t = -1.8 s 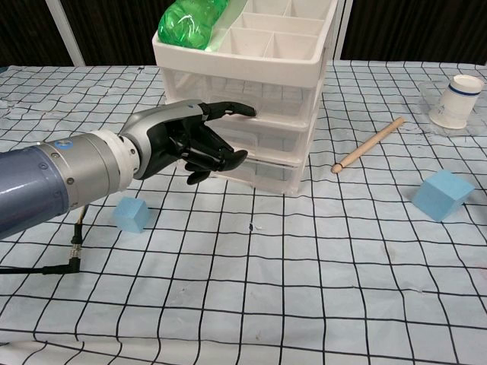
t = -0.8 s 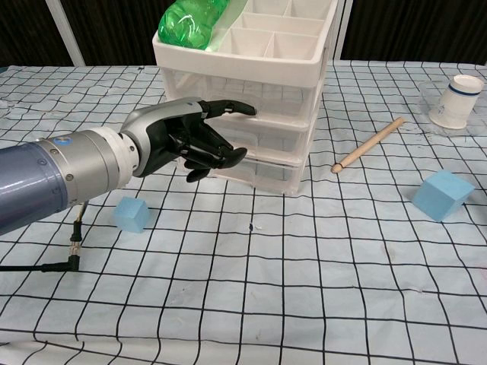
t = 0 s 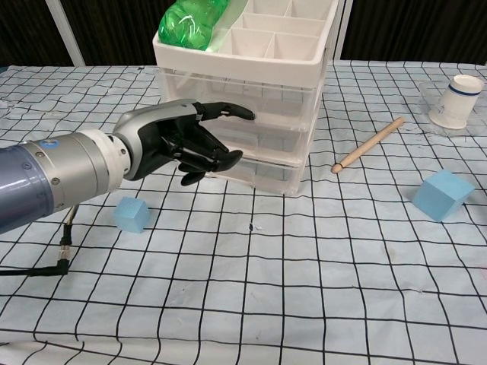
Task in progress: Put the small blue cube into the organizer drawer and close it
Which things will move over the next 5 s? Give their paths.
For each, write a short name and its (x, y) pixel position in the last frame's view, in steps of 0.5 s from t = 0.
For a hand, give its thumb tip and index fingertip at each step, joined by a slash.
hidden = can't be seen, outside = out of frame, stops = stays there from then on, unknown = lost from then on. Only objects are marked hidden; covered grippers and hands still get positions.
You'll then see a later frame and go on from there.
clear plastic drawer: (243, 93) (237, 102) (237, 102) (237, 102) (237, 102) (235, 106) (228, 117) (224, 122) stops
five-fingered robot hand: (241, 153)/(253, 117) (223, 169)/(243, 133) (189, 174)/(217, 124) (166, 149)/(204, 87) (160, 132)/(197, 74) (165, 136)/(192, 111) (157, 146)/(180, 133) (142, 172)/(185, 89) (64, 127)/(104, 44) (7, 186)/(50, 132) (66, 212)/(100, 169)

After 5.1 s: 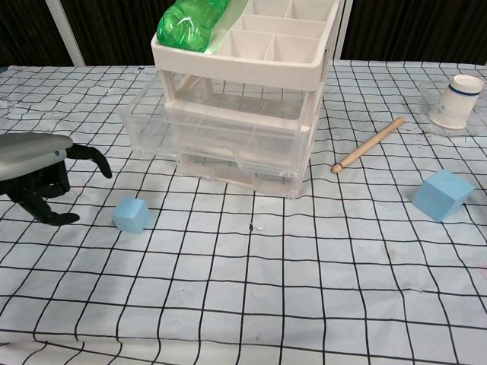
small blue cube: (132, 214) (132, 214) (126, 217) (84, 164) (110, 56) (189, 93) (186, 126) (185, 126) (185, 126) (185, 126) (186, 111)
five-fingered robot hand: (78, 217)/(110, 176) (116, 229)/(139, 196) (116, 224)/(132, 202) (72, 173)/(91, 148) (96, 68)/(100, 30) (180, 103)/(196, 71) (178, 120)/(197, 79) (135, 153)/(131, 137) (132, 198)/(121, 192) (168, 220)/(161, 215) (212, 203)/(207, 198)

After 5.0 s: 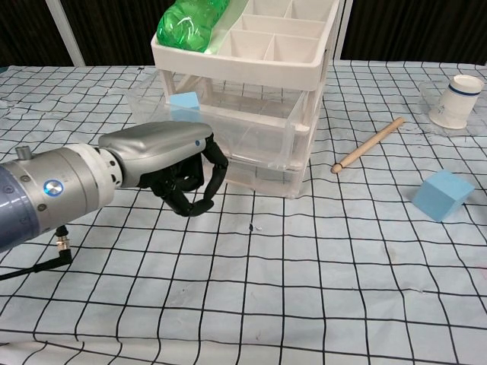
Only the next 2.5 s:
small blue cube: (186, 111) (198, 103) (210, 92) (215, 89) stops
clear plastic drawer: (224, 113) (235, 106) (242, 95) (246, 90) stops
five-fingered robot hand: (212, 203)/(207, 198) (242, 192)/(237, 188) (250, 171)/(245, 166) (251, 158)/(246, 154) (210, 152)/(205, 147) (48, 160)/(83, 88)

